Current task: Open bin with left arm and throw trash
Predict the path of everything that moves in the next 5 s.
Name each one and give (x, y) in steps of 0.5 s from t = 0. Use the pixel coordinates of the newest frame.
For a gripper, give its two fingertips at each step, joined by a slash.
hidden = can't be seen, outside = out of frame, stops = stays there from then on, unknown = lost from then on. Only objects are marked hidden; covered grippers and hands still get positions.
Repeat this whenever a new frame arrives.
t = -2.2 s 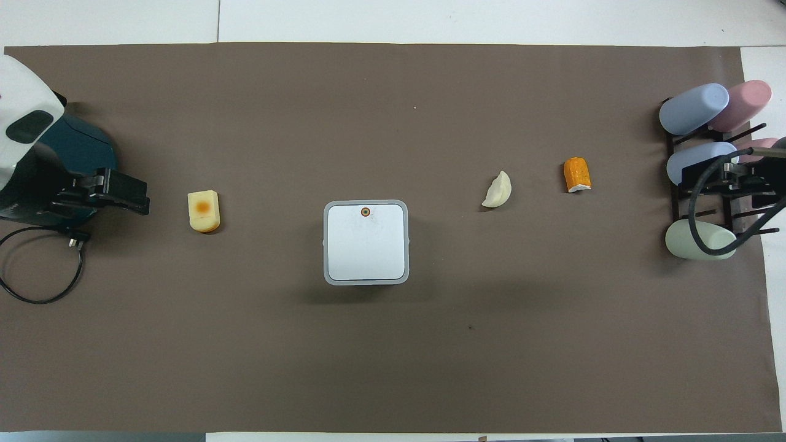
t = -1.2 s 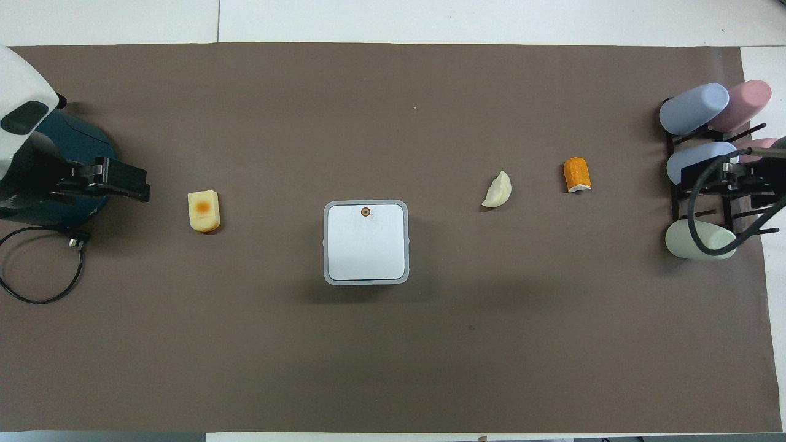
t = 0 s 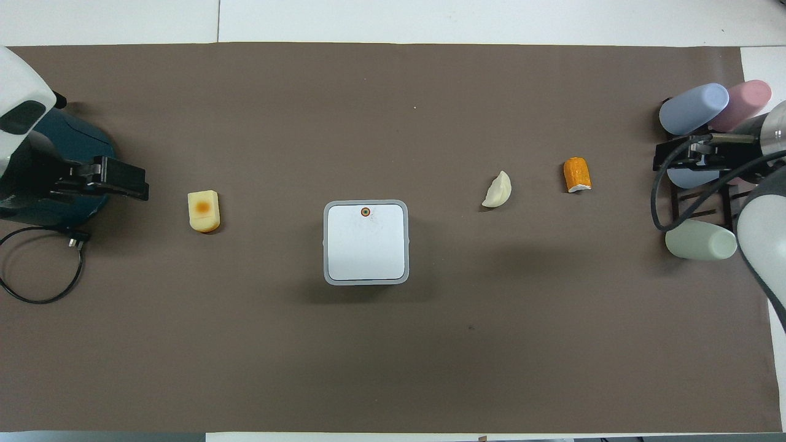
orange food piece: (577, 174) (577, 174) (577, 174) (577, 174) (577, 174) (578, 171) (586, 163) (603, 160) (627, 174) (646, 186) (660, 192)
robot's left gripper: (141, 191)/(71, 195) (137, 190)/(67, 195) (142, 191)/(73, 195) (178, 198)/(111, 200) (256, 198)/(193, 208) (286, 204)/(223, 213) (370, 225)/(346, 226) (370, 224)/(370, 224) stops
robot's right gripper: (721, 171)/(658, 164) (667, 146)/(615, 142) (639, 154)/(592, 152) (612, 167)/(570, 167) (594, 176)/(557, 178) (581, 176)/(563, 177) (591, 162)/(572, 163) (612, 164)/(591, 165) (635, 177)/(612, 178) (656, 204)/(631, 205) (672, 195)/(646, 196)

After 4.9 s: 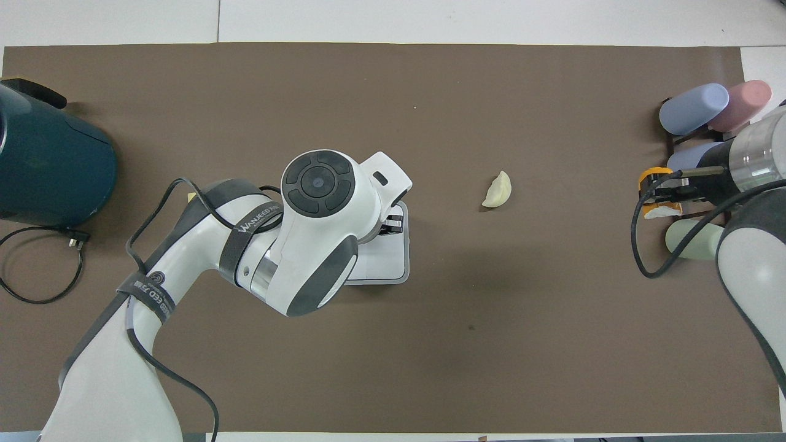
orange food piece: (660, 193) (662, 192) (650, 192) (537, 196) (450, 203) hidden hidden (378, 254) stops
robot's left gripper: (370, 228)/(369, 228) (356, 227)/(355, 227) (266, 227)/(265, 227) (189, 216)/(189, 216) (158, 211)/(143, 210) (169, 209)/(111, 204) (168, 200)/(112, 198) (177, 201)/(127, 202) (204, 200)/(160, 205) (223, 200)/(182, 207) (215, 205)/(197, 207)
robot's right gripper: (670, 197)/(644, 198) (672, 195)/(646, 196) (660, 195)/(633, 197) (544, 194)/(519, 194) (431, 210)/(407, 209) (396, 222)/(374, 222) (379, 231)/(358, 231) (387, 232)/(346, 233) (431, 204)/(378, 201) (495, 167)/(446, 160) (533, 165)/(487, 159)

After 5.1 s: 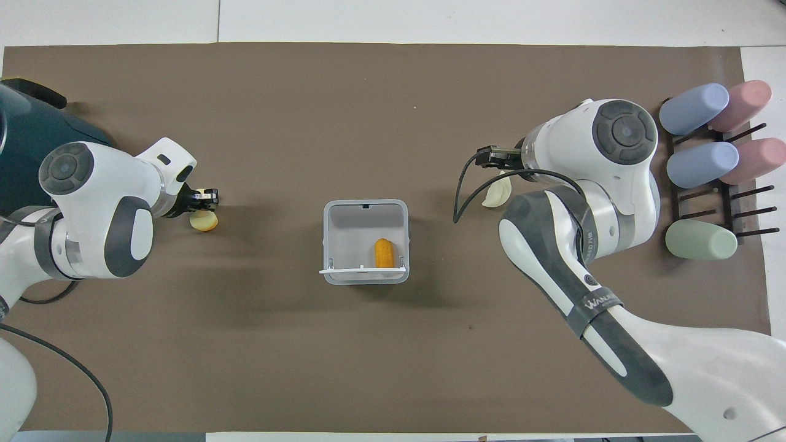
yellow bread piece: (204, 216) (206, 187) (334, 205) (358, 230) (365, 238) (375, 235) (383, 231) stops
cream dumpling: (497, 190) (497, 190) (497, 190) (509, 182) (530, 181) (543, 194) (498, 207) (426, 217) (385, 228) (371, 235) (365, 235)
robot's left gripper: (212, 204)/(199, 206) (209, 174)/(204, 175) (337, 189)/(332, 190) (367, 223)/(362, 224) (378, 222)/(350, 225) (385, 222)/(335, 226) (319, 173)/(264, 186) (207, 176)/(146, 182) (140, 198)/(75, 201) (122, 226)/(51, 229) (127, 229)/(58, 232)
robot's right gripper: (531, 168)/(486, 162) (522, 187)/(480, 182) (510, 194)/(483, 191) (503, 185)/(498, 185) (535, 186)/(530, 186) (555, 199)/(550, 198) (508, 214)/(502, 214) (421, 213)/(416, 212) (388, 225)/(383, 224) (387, 234)/(372, 232) (405, 236)/(356, 229)

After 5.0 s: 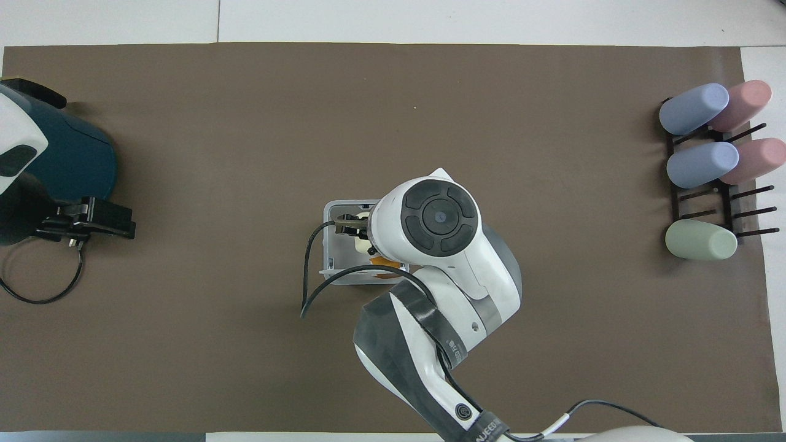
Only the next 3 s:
cream dumpling: (365, 235) (350, 236) stops
robot's right gripper: (406, 236)/(355, 229) (410, 230)/(360, 222) (497, 182)/(445, 170) (595, 171)/(540, 157) (668, 193)/(605, 182) (728, 212)/(660, 201) (742, 214)/(671, 205)

